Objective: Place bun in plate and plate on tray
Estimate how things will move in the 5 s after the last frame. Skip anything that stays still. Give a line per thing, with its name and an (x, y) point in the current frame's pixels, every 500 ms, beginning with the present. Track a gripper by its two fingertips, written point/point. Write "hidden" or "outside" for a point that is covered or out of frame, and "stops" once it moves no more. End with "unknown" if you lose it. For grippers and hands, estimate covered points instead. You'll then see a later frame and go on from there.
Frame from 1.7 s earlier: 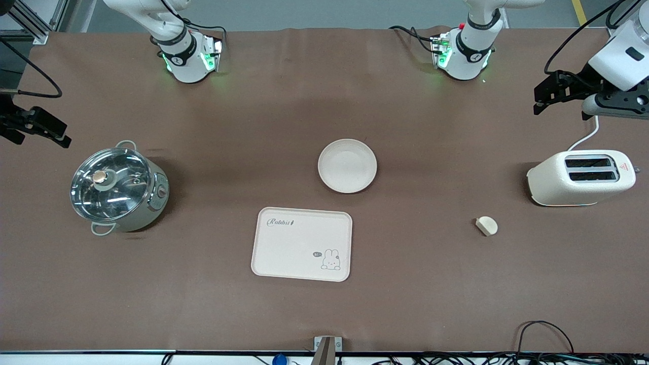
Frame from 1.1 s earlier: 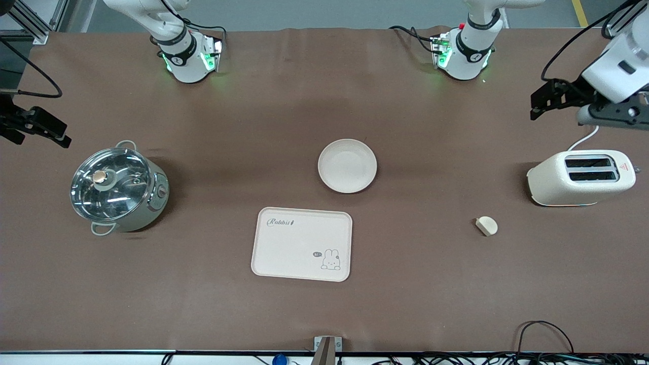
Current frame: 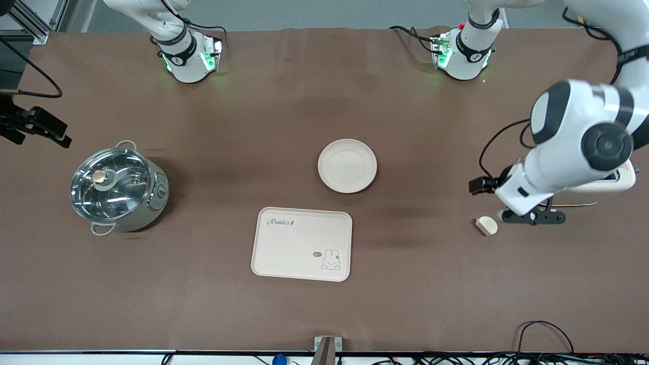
small cream bun: (487, 225) (487, 225) (487, 225) (487, 225) (486, 225) (475, 222) (440, 211) hidden hidden hidden hidden
robot's left gripper: (474, 193)/(509, 194) (481, 226)/(509, 220) (476, 229)/(500, 221) (475, 230)/(495, 223) (482, 228)/(491, 225) (479, 229)/(481, 228) (422, 207)/(424, 207) (363, 174)/(365, 174) (340, 169)/(347, 167) (339, 179)/(364, 171) (339, 175)/(367, 166)
robot's right gripper: (24, 141)/(67, 144) (24, 141)/(67, 144) (24, 141)/(67, 144) (30, 141)/(73, 144) (29, 141)/(73, 143) (30, 141)/(73, 144) (30, 141)/(74, 143) (30, 141)/(73, 143) (33, 135)/(76, 138) (111, 132)/(150, 129) (185, 158)/(216, 154)

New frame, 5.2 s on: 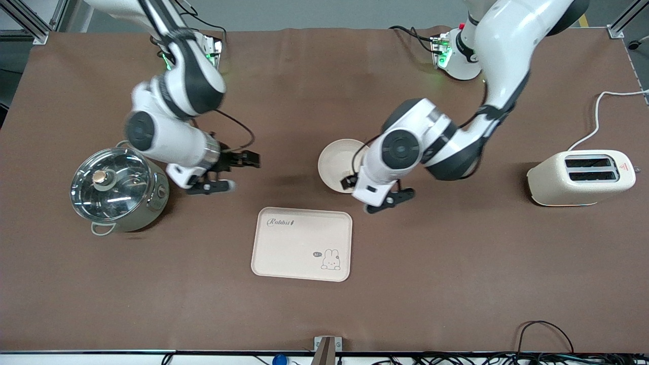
small cream bun: hidden (355, 178) (353, 180) (349, 189) (345, 209) (326, 238) (309, 264) stops
round cream plate: (347, 165) (347, 165) (346, 166) (344, 176) (339, 194) (322, 223) (305, 248) stops
robot's left gripper: (352, 184)/(380, 173) (462, 199)/(499, 189) (527, 180)/(572, 176) (567, 149)/(615, 148) (562, 127)/(608, 130) (543, 114)/(587, 118) (544, 115)/(588, 118) (543, 121)/(586, 124) (552, 122)/(595, 123) (551, 120)/(595, 121) (538, 115)/(582, 118)
robot's right gripper: (232, 168)/(259, 165) (284, 173)/(309, 172) (305, 171)/(320, 171) (317, 168)/(323, 168) (319, 179)/(319, 179) (276, 225)/(277, 225) (274, 241)/(276, 241) (232, 251)/(253, 253) (131, 235)/(164, 236) (53, 190)/(91, 190) (34, 156)/(76, 153)

